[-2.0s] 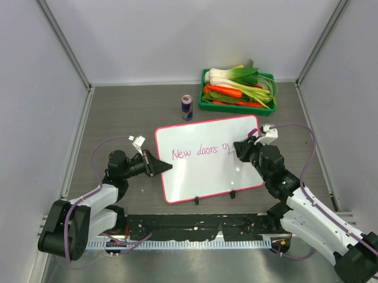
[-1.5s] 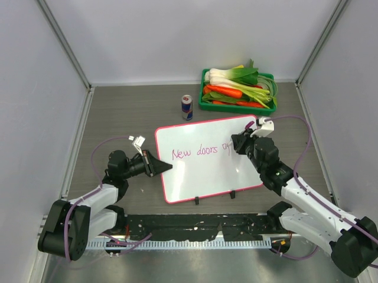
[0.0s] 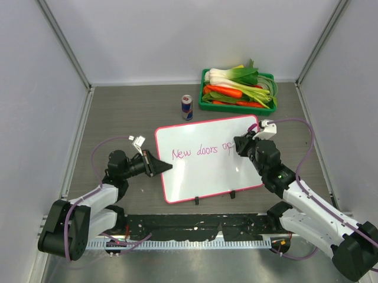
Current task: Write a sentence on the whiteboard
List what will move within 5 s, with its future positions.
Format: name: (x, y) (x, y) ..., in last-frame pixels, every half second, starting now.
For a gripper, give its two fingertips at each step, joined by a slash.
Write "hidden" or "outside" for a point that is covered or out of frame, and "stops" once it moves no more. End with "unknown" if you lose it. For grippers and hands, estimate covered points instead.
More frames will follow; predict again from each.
marker with magenta cap: (243, 136) (245, 134) (248, 134) (248, 134) (246, 133) (247, 133) (249, 133) (250, 132) (248, 131) (247, 134) (249, 136)
robot's right gripper: (236, 138)/(238, 138) (237, 136)/(239, 136) (241, 135)/(243, 136) (241, 135)/(243, 136) (239, 135)/(241, 135) (239, 135)/(241, 135) (244, 134)/(246, 134) (243, 133)/(246, 133) (241, 132)/(243, 132) (240, 136)/(242, 137) (242, 138)/(244, 139)

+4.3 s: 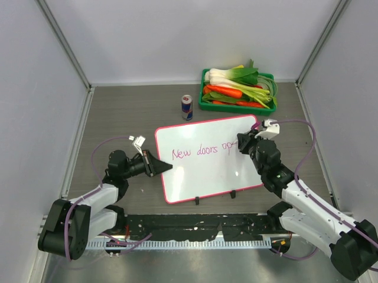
marker with magenta cap: (246, 133) (248, 136) (250, 135) (252, 134) (251, 133) (251, 134) stops
robot's right gripper: (240, 135)/(242, 135) (241, 138)/(243, 138) (243, 137)/(245, 137) (247, 134)/(249, 135) (245, 134)/(247, 134) (245, 133)/(247, 134) (245, 138)/(247, 138) (245, 136)/(247, 136) (247, 133)/(249, 134) (247, 135)/(249, 135) (247, 137)/(249, 138)

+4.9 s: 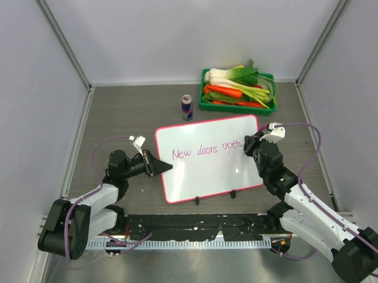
marker with magenta cap: (254, 136) (255, 131) (255, 130) (254, 130) (254, 131) (255, 134) (255, 132) (253, 127) (254, 128) (256, 128) (258, 129)
robot's right gripper: (247, 137)/(250, 137) (248, 131)/(250, 132) (247, 130)/(249, 131) (248, 130)/(251, 131) (249, 133)/(251, 134) (249, 136)/(251, 137) (249, 131)/(252, 131) (246, 128)/(249, 129) (247, 129)/(249, 130) (252, 127)/(254, 128) (253, 130)/(255, 131)

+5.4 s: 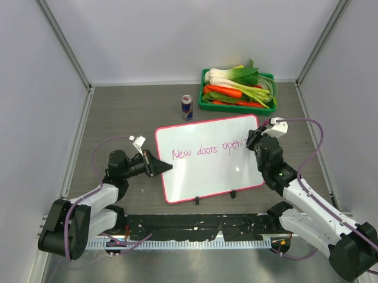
robot's right gripper: (252, 131)/(254, 132) (252, 133)/(254, 133) (251, 136)/(253, 137) (251, 134)/(253, 135) (253, 132)/(255, 132) (254, 133)/(256, 134) (254, 137)/(257, 138) (257, 130)/(259, 131) (257, 130)/(260, 131) (254, 130)/(256, 130) (259, 127)/(261, 128)

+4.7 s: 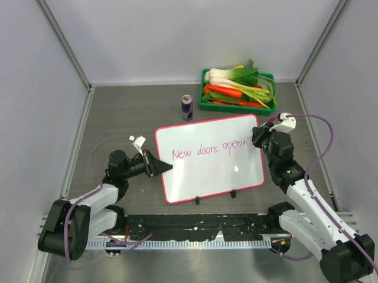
marker with magenta cap: (263, 127) (265, 127) (266, 131) (267, 130) (266, 129) (266, 129) (266, 129) (266, 129) (267, 131) (267, 136) (266, 138)
robot's right gripper: (255, 128)/(257, 129) (258, 128)/(260, 129) (259, 132)/(261, 133) (260, 131)/(262, 132) (259, 130)/(261, 131) (258, 135)/(259, 135) (259, 135)/(261, 136) (259, 130)/(261, 131) (260, 132)/(262, 133) (260, 138)/(262, 139) (258, 140)/(260, 141)

